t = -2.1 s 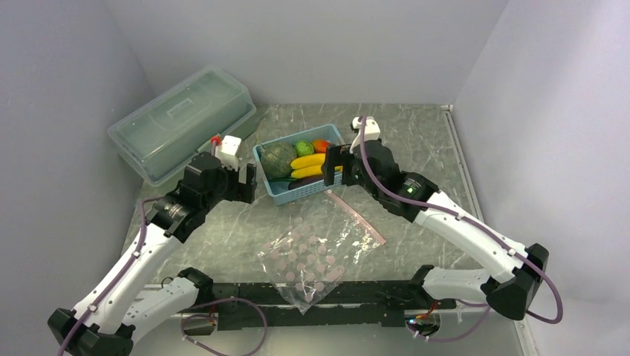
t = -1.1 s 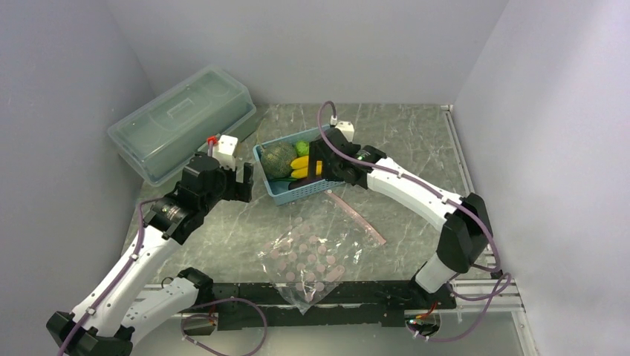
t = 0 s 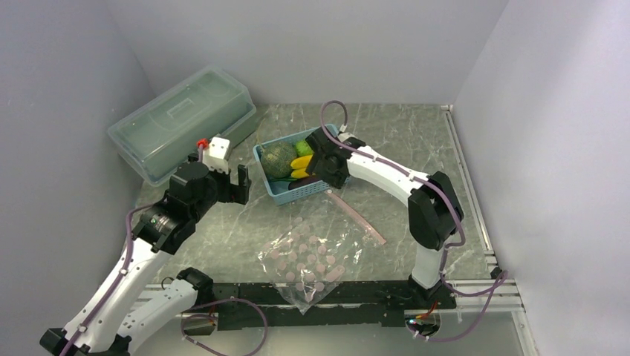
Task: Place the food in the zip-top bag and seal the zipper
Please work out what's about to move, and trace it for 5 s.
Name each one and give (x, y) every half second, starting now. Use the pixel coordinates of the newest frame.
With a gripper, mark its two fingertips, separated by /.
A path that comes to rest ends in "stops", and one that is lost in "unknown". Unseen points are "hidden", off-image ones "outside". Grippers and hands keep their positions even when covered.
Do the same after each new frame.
light blue plastic basket: (301, 163) (301, 163) (296, 161) (299, 160) (317, 151) (341, 147) (367, 157) (370, 161) stops
round green melon: (278, 159) (278, 159) (275, 162) (282, 166) (301, 159) (324, 155) (349, 167) stops
yellow banana bunch: (315, 165) (315, 165) (310, 160) (316, 155) (335, 144) (358, 139) (384, 148) (387, 154) stops
dark purple eggplant: (307, 181) (307, 181) (307, 178) (318, 175) (337, 165) (359, 159) (386, 170) (388, 174) stops
red-orange mango: hidden hidden hidden (311, 137) (327, 129) (347, 125) (369, 135) stops
small light green fruit: (304, 148) (304, 148) (297, 147) (295, 148) (312, 140) (333, 136) (355, 147) stops
slender dark green vegetable: (282, 180) (282, 180) (284, 180) (299, 182) (319, 174) (342, 168) (367, 179) stops
robot's right gripper: (313, 175)/(331, 184) (313, 176)/(326, 183) (318, 176)/(323, 179) (330, 170)/(331, 170) (350, 157)/(351, 157) (373, 152)/(373, 152) (398, 163)/(399, 163) (397, 163)/(405, 167) (391, 156)/(406, 164) (374, 170)/(392, 177) (362, 201)/(381, 207)

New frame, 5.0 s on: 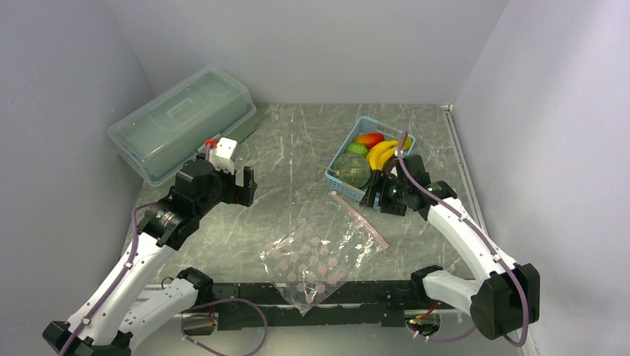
clear zip-top bag with pink dots: (322, 251) (322, 251) (322, 251) (320, 252) (313, 255) (301, 257) (293, 257) (287, 258) (286, 236) (286, 217) (280, 203)
robot's left gripper: (227, 175)/(256, 184) (227, 175)/(256, 184) (227, 175)/(256, 184) (228, 175)/(257, 184) (228, 176)/(257, 184) (228, 176)/(257, 185) (228, 176)/(257, 185) (229, 176)/(257, 185) (231, 178)/(260, 185) (238, 165)/(267, 169) (244, 158)/(273, 159)
robot's right gripper: (361, 204)/(381, 210) (355, 215)/(375, 221) (352, 215)/(372, 221) (350, 221)/(369, 225) (347, 223)/(361, 226) (337, 229)/(348, 231) (330, 238)/(339, 239) (331, 240)/(331, 240) (326, 220)/(327, 220) (320, 205)/(320, 205) (309, 190)/(309, 190)

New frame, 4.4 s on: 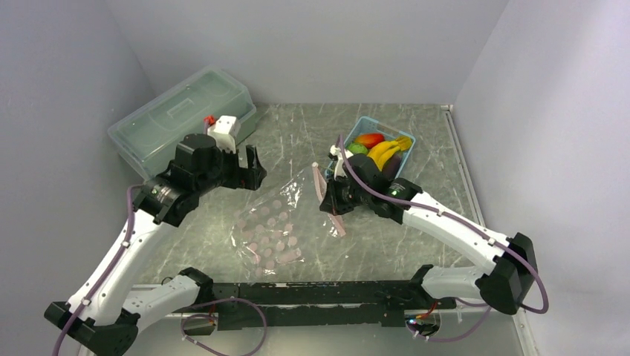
clear zip-top bag with pink dots: (286, 218) (281, 205) (272, 199) (265, 199) (270, 195) (266, 198) (265, 195) (267, 194) (269, 193) (270, 191) (267, 184)
robot's left gripper: (237, 167)/(266, 172) (243, 158)/(272, 160) (251, 159)/(280, 157) (251, 167)/(279, 165) (256, 170)/(279, 167) (261, 171)/(277, 168) (262, 173)/(283, 169) (267, 176)/(271, 175) (267, 175)/(267, 175) (263, 177)/(263, 177) (260, 175)/(260, 175)
robot's right gripper: (322, 207)/(322, 207) (310, 192)/(310, 192) (292, 183)/(293, 183) (286, 186)/(286, 186) (283, 184)/(283, 184) (278, 187)/(278, 187) (274, 188)/(274, 188) (274, 186)/(275, 186) (270, 191)/(278, 183) (271, 187)/(292, 169) (267, 167)/(291, 153)

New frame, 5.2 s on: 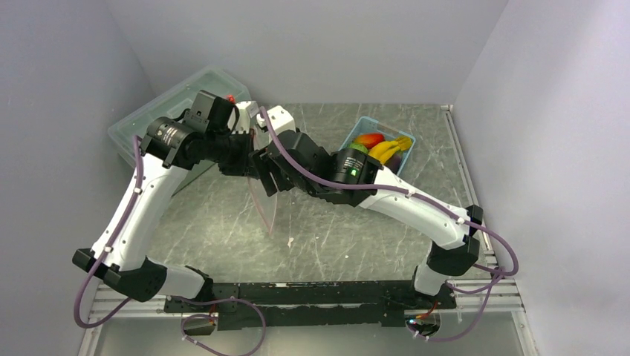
clear zip-top bag with pink dots: (266, 181) (265, 181) (270, 180) (272, 176) (267, 170) (264, 168) (263, 167) (263, 167) (259, 168) (255, 175) (257, 185)
robot's left gripper: (261, 176)/(261, 176) (261, 174)/(261, 174) (261, 175)/(261, 175) (251, 177)/(260, 177) (244, 171)/(253, 170) (244, 163)/(252, 162) (246, 166)/(253, 165) (247, 167)/(252, 167) (244, 164)/(244, 164) (241, 159)/(241, 159) (238, 169)/(238, 169)
robot's right gripper: (263, 176)/(286, 162) (266, 175)/(285, 166) (278, 175)/(278, 175) (282, 170)/(282, 170) (277, 161)/(277, 161) (272, 161)/(272, 161) (270, 158)/(271, 158) (268, 155)/(269, 155) (271, 159)/(272, 159) (290, 164)/(291, 164) (295, 173)/(296, 173)

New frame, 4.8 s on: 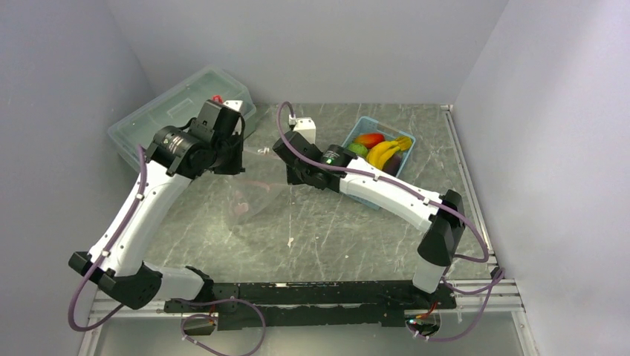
clear zip-top bag with pink dots: (256, 185) (258, 186) (257, 180) (257, 176) (263, 181) (259, 178) (241, 170) (238, 177) (238, 190) (244, 191) (246, 194)
robot's left gripper: (239, 168)/(239, 168) (236, 167)/(236, 167) (241, 154)/(241, 154) (236, 154)/(236, 154) (228, 163)/(228, 163) (228, 163)/(228, 163) (225, 153)/(225, 153) (227, 162)/(227, 162) (246, 176)/(246, 176) (256, 176)/(256, 176) (262, 180)/(262, 180)
robot's right gripper: (295, 173)/(295, 173) (296, 173)/(296, 173) (298, 171)/(298, 171) (295, 169)/(296, 169) (290, 169)/(297, 169) (283, 156)/(299, 155) (280, 154)/(297, 154) (291, 163)/(308, 162) (300, 176)/(306, 176) (285, 178)/(285, 178) (272, 186)/(272, 186)

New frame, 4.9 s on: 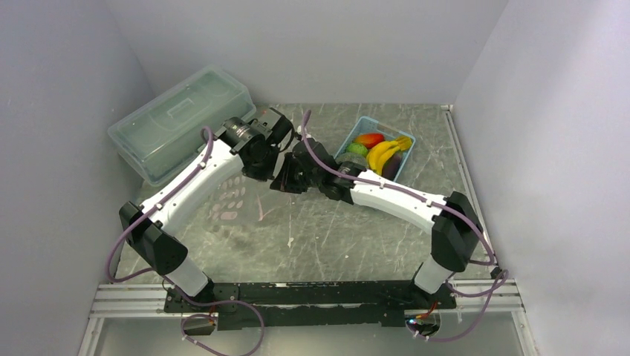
clear zip-top bag with pink dots: (246, 193) (247, 201) (248, 199) (249, 198) (254, 203) (248, 199) (247, 197) stops
robot's right gripper: (272, 186)/(272, 186) (266, 186)/(272, 188) (258, 183)/(284, 190) (257, 181)/(282, 188) (258, 181)/(283, 187) (260, 178)/(285, 182) (275, 175)/(298, 177) (307, 176)/(333, 176) (340, 183)/(363, 180) (374, 187)/(391, 190) (384, 193)/(396, 198)

